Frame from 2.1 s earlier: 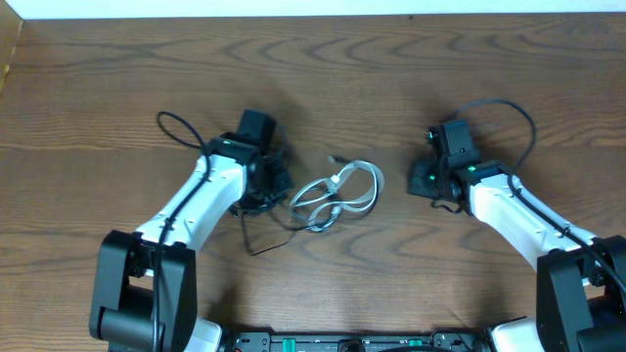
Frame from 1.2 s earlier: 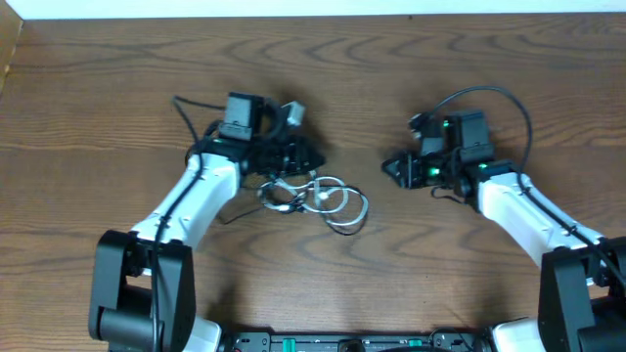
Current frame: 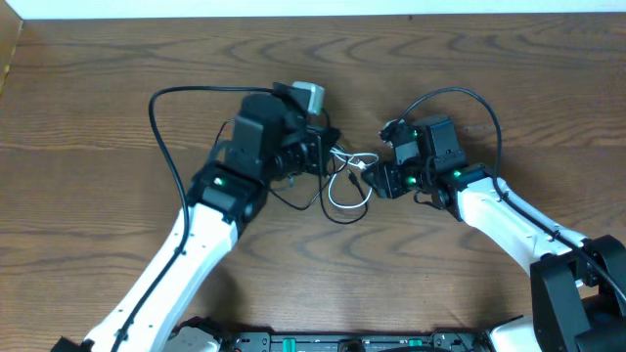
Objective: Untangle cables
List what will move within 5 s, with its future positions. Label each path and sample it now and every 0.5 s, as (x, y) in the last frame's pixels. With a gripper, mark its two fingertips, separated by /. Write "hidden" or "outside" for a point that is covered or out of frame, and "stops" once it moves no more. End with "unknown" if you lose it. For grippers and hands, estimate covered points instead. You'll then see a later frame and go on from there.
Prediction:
white cable: (350, 176) (348, 182) (360, 166) (386, 174) (396, 179) (382, 180) (373, 185) (370, 194) (368, 203) (360, 200) (353, 192)
thin black cable: (308, 176) (315, 182) (309, 184) (272, 187) (260, 189) (284, 190) (303, 191) (315, 193) (326, 195) (321, 196) (316, 195)
coiled black cable: (342, 188) (348, 176) (360, 166) (326, 177) (307, 181) (311, 175) (320, 177) (338, 191) (355, 205) (353, 201) (349, 193)
robot's left gripper: (336, 130)/(337, 130) (359, 134)/(360, 135) (322, 149)/(324, 150) (211, 144)/(213, 143) (182, 145)/(184, 145) (266, 123)/(267, 123) (351, 139)/(353, 140) (356, 142)/(357, 143) (349, 140)/(350, 141) (344, 135)/(346, 136) (335, 134)/(337, 135)
robot's right gripper: (361, 175)/(384, 166) (354, 161)/(377, 149) (396, 163)/(396, 163) (495, 175)/(495, 175) (534, 187)/(534, 187) (448, 134)/(460, 138) (368, 154)/(382, 148) (355, 161)/(368, 154) (355, 177)/(365, 172) (363, 193)/(371, 191) (353, 199)/(360, 197)

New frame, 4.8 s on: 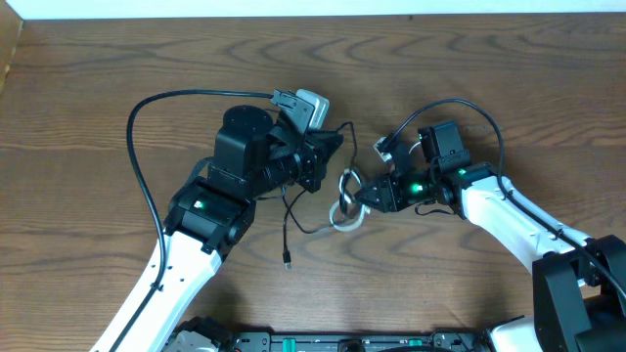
white cable: (354, 196) (352, 188) (352, 189) (354, 189) (357, 189) (360, 190) (361, 191) (361, 191) (362, 191) (362, 189) (355, 179)
robot's left gripper: (337, 135)/(338, 136) (335, 134)/(337, 135) (335, 134)/(337, 135) (335, 136)/(336, 137) (326, 135)/(337, 141) (330, 150)/(342, 155) (324, 169)/(345, 175) (323, 180)/(343, 186) (338, 180)/(355, 185) (350, 179)/(352, 179) (343, 148)/(344, 148)
robot's right gripper: (355, 197)/(364, 195) (362, 191)/(370, 188) (361, 176)/(371, 173) (357, 182)/(357, 181) (374, 179)/(374, 179) (370, 181)/(370, 181) (369, 181)/(369, 181) (369, 181)/(369, 181) (369, 182)/(369, 182) (381, 186)/(381, 186) (400, 179)/(400, 179)

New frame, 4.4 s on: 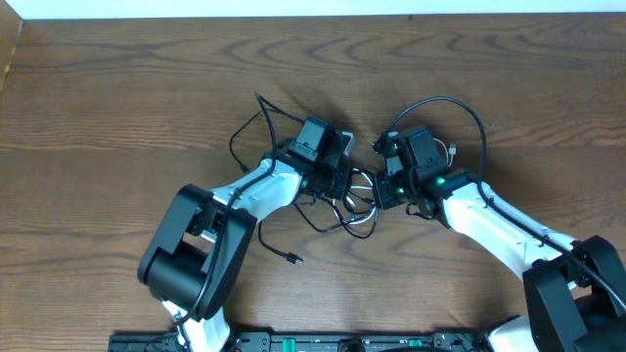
white cable: (364, 192) (356, 181) (349, 170) (341, 159) (344, 158) (349, 156) (354, 153) (359, 148) (358, 158) (354, 162) (360, 161)
thin black cable: (304, 198) (306, 198) (307, 199) (309, 199) (308, 199) (309, 199) (311, 199) (321, 189) (325, 190) (324, 192) (340, 186)
coiled black cable: (359, 200) (355, 190) (352, 180) (348, 170) (347, 170) (351, 169) (355, 166) (359, 156) (360, 163) (360, 166) (374, 164)
robot's left gripper: (347, 183)/(349, 183) (349, 147)/(350, 148) (331, 152)/(332, 152) (317, 144)/(318, 144) (319, 142)/(320, 142) (334, 138)/(336, 138) (346, 131)/(347, 130) (351, 123)/(352, 122) (345, 142)/(346, 142) (351, 147)/(353, 147) (333, 146)/(334, 146)
robot's right gripper: (375, 185)/(375, 185) (395, 181)/(395, 181) (425, 164)/(432, 166) (358, 175)/(365, 169) (347, 185)/(352, 178) (349, 177)/(356, 173) (347, 172)/(354, 169) (371, 187)/(378, 187) (391, 168)/(410, 168) (364, 168)/(381, 160) (420, 155)/(420, 155)

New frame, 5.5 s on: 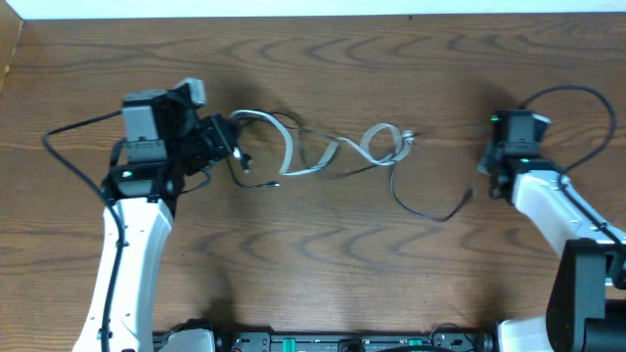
white cable: (321, 145) (296, 145) (312, 162) (324, 176) (324, 176) (324, 175) (318, 171) (291, 166) (303, 174) (312, 170) (328, 165)
thin black cable: (323, 164) (288, 161) (305, 168) (318, 174) (315, 174) (312, 172) (309, 158) (312, 144) (315, 149) (321, 149) (334, 145)
coiled black cable: (411, 182) (340, 168) (348, 173) (354, 177) (352, 178) (350, 178) (349, 178) (350, 183) (351, 183) (352, 181) (353, 176)
robot's left gripper: (233, 127)/(234, 126) (271, 131)/(273, 131) (323, 151)/(341, 166) (290, 154)/(314, 164) (294, 158)/(318, 164) (313, 170)/(315, 171) (310, 118)/(311, 118) (318, 115)/(320, 116) (334, 129)/(336, 130) (337, 133)/(342, 140) (323, 140)/(333, 144)
robot's right gripper: (513, 159)/(518, 161) (442, 131)/(455, 133) (384, 145)/(399, 138) (369, 155)/(384, 146) (345, 177)/(359, 166) (338, 189)/(348, 181) (343, 177)/(356, 168) (343, 145)/(356, 128) (339, 145)/(350, 123) (347, 143)/(347, 143) (407, 139)/(407, 139)

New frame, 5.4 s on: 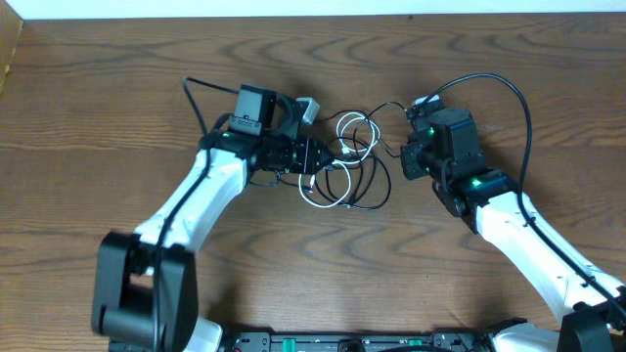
white cable: (339, 159) (339, 159) (340, 159) (340, 159) (340, 159) (333, 159) (324, 159) (311, 157) (301, 154) stops
thin black cable: (338, 139) (338, 139) (338, 139) (338, 139) (338, 139) (382, 136) (437, 132) (484, 133) (499, 137) (526, 132) (528, 145)
robot's left gripper: (319, 156)/(331, 159) (286, 159)/(306, 162) (283, 159)/(307, 162) (293, 165)/(316, 169) (290, 166)/(313, 169) (296, 167)/(307, 169) (280, 180)/(281, 180) (236, 182)/(237, 182) stops
robot's right gripper: (410, 138)/(410, 138) (410, 138)/(410, 138) (410, 137)/(410, 137) (410, 137)/(410, 137) (410, 137)/(410, 137) (410, 137)/(410, 137) (483, 125)/(483, 125) (607, 186)/(607, 186) (605, 176)/(605, 176) outside outside

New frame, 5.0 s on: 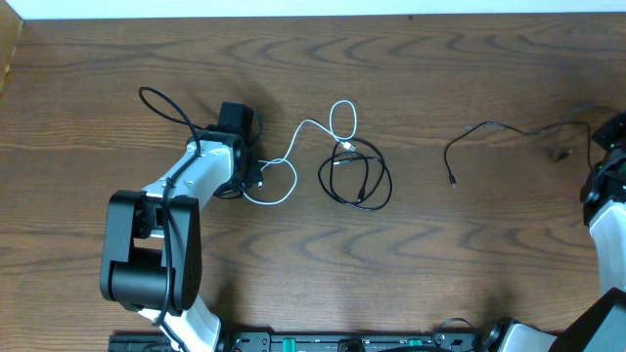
thin black cable: (528, 145) (528, 154) (528, 164) (530, 168) (530, 168) (550, 164) (548, 177) (556, 179) (556, 179) (574, 176) (593, 173)
robot's right gripper: outside (560, 106)/(570, 110) (475, 131)/(485, 133) (436, 159)/(446, 159) (449, 164)/(449, 164) (480, 163)/(480, 163) (610, 145)/(610, 145) outside (611, 163)/(616, 167) outside outside

